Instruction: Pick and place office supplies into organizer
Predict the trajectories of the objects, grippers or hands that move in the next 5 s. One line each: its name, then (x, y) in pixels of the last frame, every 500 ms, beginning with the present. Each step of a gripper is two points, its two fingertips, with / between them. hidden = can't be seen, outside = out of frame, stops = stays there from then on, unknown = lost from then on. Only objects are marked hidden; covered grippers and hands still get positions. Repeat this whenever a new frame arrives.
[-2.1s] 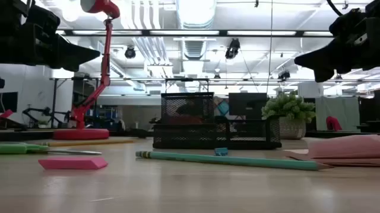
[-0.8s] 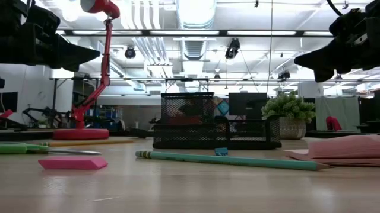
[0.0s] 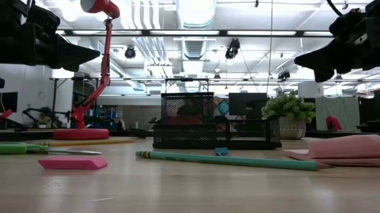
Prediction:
robot's left gripper: (97, 58)/(97, 58) (97, 58)/(97, 58) (97, 58)/(97, 58) (97, 58)/(97, 58) (97, 58)/(97, 58) (97, 58)/(97, 58) (97, 58)/(97, 58) (97, 57)/(97, 57) (97, 36)/(97, 35) (95, 20)/(94, 17) (94, 17)/(93, 14)
robot's right gripper: (295, 62)/(295, 62) (295, 62)/(295, 62) (295, 62)/(295, 62) (295, 62)/(294, 62) (295, 62)/(295, 62) (295, 62)/(294, 62) (295, 62)/(295, 62) (294, 61)/(294, 61) (296, 43)/(295, 44) (307, 1)/(293, 15) (283, 20)/(275, 31)

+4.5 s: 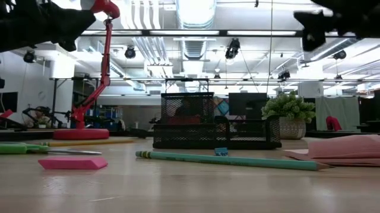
robot's right gripper: (307, 1)/(293, 15) (283, 20)/(275, 31) (325, 31)/(314, 45) outside outside outside outside outside outside outside outside

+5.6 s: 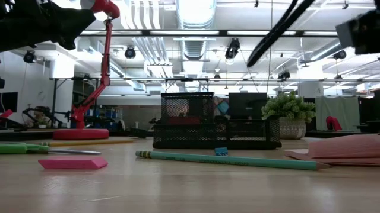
robot's right gripper: outside (375, 79)/(375, 79) (364, 66)/(363, 66) outside/(355, 91) outside/(366, 122) outside/(370, 128) outside/(373, 145) outside/(364, 130) outside/(355, 130) (375, 141)/(363, 134) (369, 136)/(369, 136)

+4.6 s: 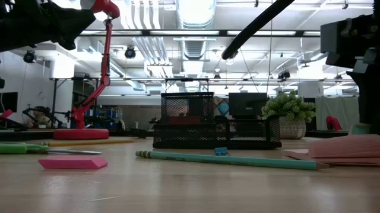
green sticky note pad: (370, 135) (369, 134) (345, 105) (298, 90) (249, 87) (253, 99) (249, 106) (248, 109) (250, 115) (249, 131) (248, 135)
robot's right gripper: (372, 139)/(366, 136) (368, 132)/(368, 132) (344, 95)/(344, 95) (278, 63)/(278, 63) (240, 73)/(240, 73) (241, 86)/(241, 86) (242, 95)/(242, 95) (239, 97)/(239, 97) (238, 103)/(238, 103) (239, 110)/(239, 108) (226, 98)/(227, 93)

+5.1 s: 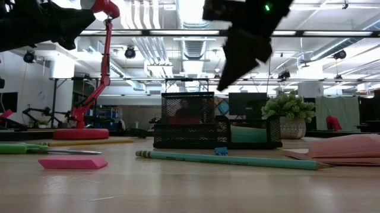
pink sticky note pad: (341, 150) (341, 150) (341, 150) (341, 150) (341, 150) (338, 150) (336, 150) (334, 149) (318, 151) (313, 140) (285, 108)
robot's right gripper: (219, 89)/(220, 84) (257, 61)/(247, 65) (352, 75)/(318, 80) (378, 135)/(335, 125) outside/(342, 146) (366, 150)/(328, 137) (367, 154)/(328, 139) (364, 156)/(335, 144) (340, 149)/(340, 149) (330, 132)/(330, 132) (313, 100)/(313, 100)

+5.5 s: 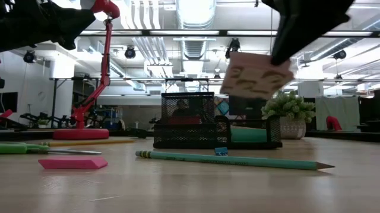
pink sticky note pad: (257, 76) (244, 91) (247, 105) (248, 113) (249, 119) (249, 125) stops
robot's right gripper: (271, 63)/(271, 63) (254, 87)/(254, 87) (257, 99)/(257, 99) (253, 104)/(253, 104) (254, 108)/(253, 105) (253, 105)/(251, 102) (230, 66)/(228, 67) (301, 16)/(290, 32) outside outside outside

